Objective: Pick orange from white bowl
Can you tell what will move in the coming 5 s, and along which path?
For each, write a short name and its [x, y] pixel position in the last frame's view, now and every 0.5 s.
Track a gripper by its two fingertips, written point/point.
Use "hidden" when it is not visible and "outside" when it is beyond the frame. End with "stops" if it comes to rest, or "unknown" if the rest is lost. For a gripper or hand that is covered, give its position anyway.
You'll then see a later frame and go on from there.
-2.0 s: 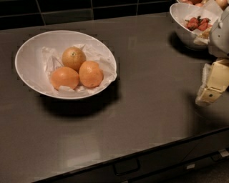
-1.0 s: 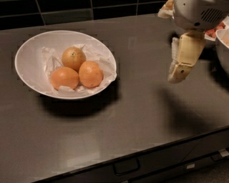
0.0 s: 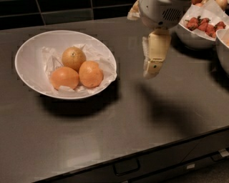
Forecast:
robot gripper: [128, 18]/[147, 76] [127, 17]/[145, 75] [116, 16]/[136, 70] [104, 15]/[126, 65] [92, 12]/[119, 61] [80, 8]/[112, 56] [70, 6]/[107, 53] [66, 5]/[105, 53] [62, 5]/[104, 52] [56, 5]/[101, 51] [51, 5]/[97, 50]

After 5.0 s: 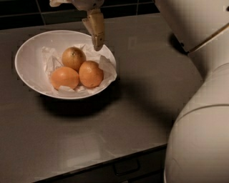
robot gripper: [51, 5]/[97, 50] [51, 9]/[99, 50] [55, 16]/[104, 51] [56, 21]/[104, 52] [56, 24]/[102, 52] [56, 26]/[97, 51] [57, 32]/[89, 51] [52, 31]/[89, 52] [48, 35]/[87, 53] [46, 38]/[86, 55] [46, 41]/[87, 56]

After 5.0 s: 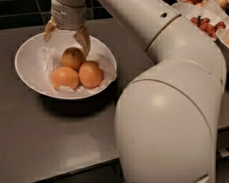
robot gripper: [46, 41]/[87, 56] [48, 43]/[87, 58] [48, 45]/[88, 59] [49, 46]/[88, 60] [50, 47]/[88, 60] [50, 49]/[89, 61] [50, 50]/[89, 62] [50, 50]/[88, 62] [48, 51]/[88, 62] [48, 53]/[88, 62] [49, 55]/[89, 63]

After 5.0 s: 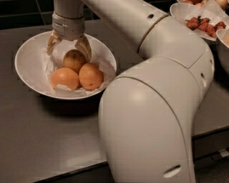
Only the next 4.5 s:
yellowish orange: [75, 61] [75, 61] [76, 62] [76, 62] [76, 62] [76, 63] [76, 63] [75, 62] [74, 59] [72, 56]
robot gripper: [49, 55]/[89, 63] [49, 56]/[89, 63] [50, 57]/[89, 64] [51, 58]/[90, 65] [53, 60]/[90, 65] [57, 62]/[91, 66] [63, 63]/[91, 66] [62, 62]/[90, 66] [60, 60]/[89, 64] [59, 57]/[87, 62]

